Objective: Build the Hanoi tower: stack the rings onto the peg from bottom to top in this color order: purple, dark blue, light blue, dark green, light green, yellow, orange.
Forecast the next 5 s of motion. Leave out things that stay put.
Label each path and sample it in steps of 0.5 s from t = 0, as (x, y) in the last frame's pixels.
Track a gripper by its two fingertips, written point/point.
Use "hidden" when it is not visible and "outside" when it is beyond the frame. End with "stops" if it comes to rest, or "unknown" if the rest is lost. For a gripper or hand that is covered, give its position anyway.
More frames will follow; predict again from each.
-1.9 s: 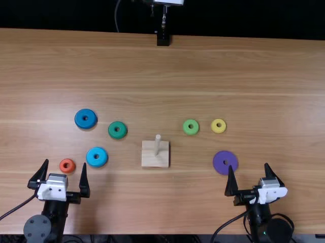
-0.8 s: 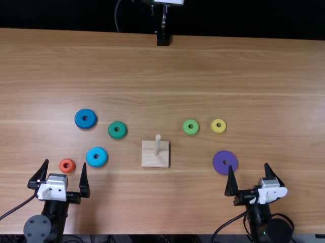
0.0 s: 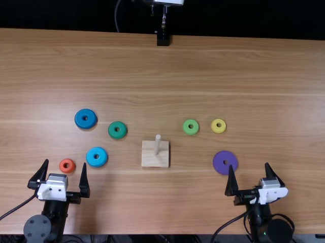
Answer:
robot's right gripper: (231, 165)/(265, 162) (239, 160)/(276, 156) (231, 142)/(265, 139) (221, 153)/(251, 150) (208, 157)/(237, 156) (212, 151)/(242, 152) (212, 152)/(241, 157) (211, 156)/(240, 162) (213, 157)/(238, 162) (209, 157)/(233, 160) (199, 156)/(223, 147)

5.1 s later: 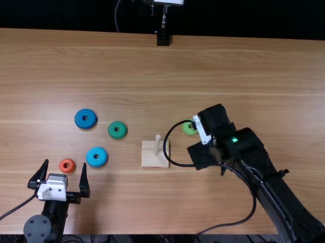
purple ring: hidden (190, 133) (170, 134) (164, 133) (160, 132) (159, 132) (159, 132) (157, 133) hidden hidden hidden
robot's right gripper: (194, 155)/(218, 144) (178, 135)/(203, 120) (156, 142)/(179, 123) (147, 140)/(170, 121) (146, 140)/(169, 122) (145, 139)/(167, 121) (144, 139)/(167, 121) (142, 141)/(164, 122) (141, 142)/(163, 123) stops

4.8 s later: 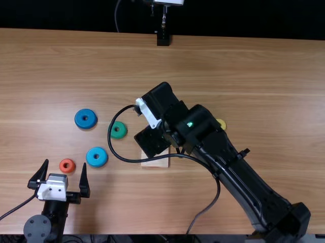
purple ring: hidden (157, 143) (156, 147) (155, 152) stops
robot's left gripper: (50, 160)/(85, 164) (50, 160)/(85, 164) (50, 160)/(85, 164) (50, 160)/(85, 164) (50, 160)/(85, 164) (50, 160)/(85, 164) (50, 160)/(86, 164) (50, 160)/(85, 164) (50, 160)/(85, 164) (50, 160)/(85, 164) (47, 153)/(85, 160)
robot's right gripper: (140, 143)/(164, 123) (138, 143)/(164, 122) (132, 134)/(159, 112) (159, 88)/(191, 76) (231, 102)/(272, 99) (264, 146)/(303, 151) (241, 161)/(276, 162) (237, 164)/(271, 164) stops

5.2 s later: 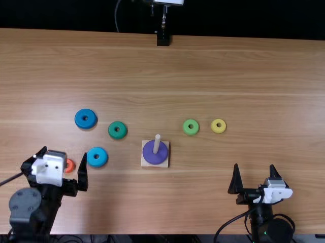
robot's left gripper: (48, 148)/(86, 154) (50, 131)/(86, 136) (56, 111)/(90, 115) (64, 114)/(94, 117) (66, 109)/(96, 112) (68, 110)/(97, 112) (68, 114)/(96, 116) (68, 115)/(97, 117) (69, 117)/(97, 120) (74, 117)/(95, 120) (73, 118)/(94, 121)

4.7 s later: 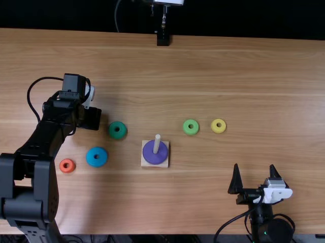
robot's left gripper: (73, 117)/(94, 120) (71, 120)/(92, 123) (79, 117)/(102, 123) (93, 124)/(118, 132) (111, 129)/(136, 137) (125, 126)/(150, 134) (137, 125)/(162, 134) (142, 127)/(167, 137) (145, 129)/(169, 139) stops

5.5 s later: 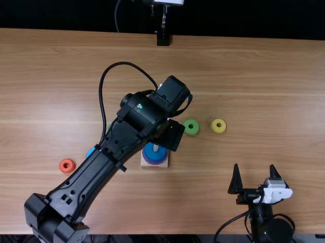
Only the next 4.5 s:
robot's left gripper: (142, 127)/(172, 138) (111, 99)/(146, 103) (75, 110)/(110, 113) (77, 134)/(108, 140) (76, 145)/(106, 153) (77, 149)/(106, 157) (78, 152)/(106, 160) (78, 152)/(106, 160) (78, 154)/(106, 162) (87, 145)/(104, 150)

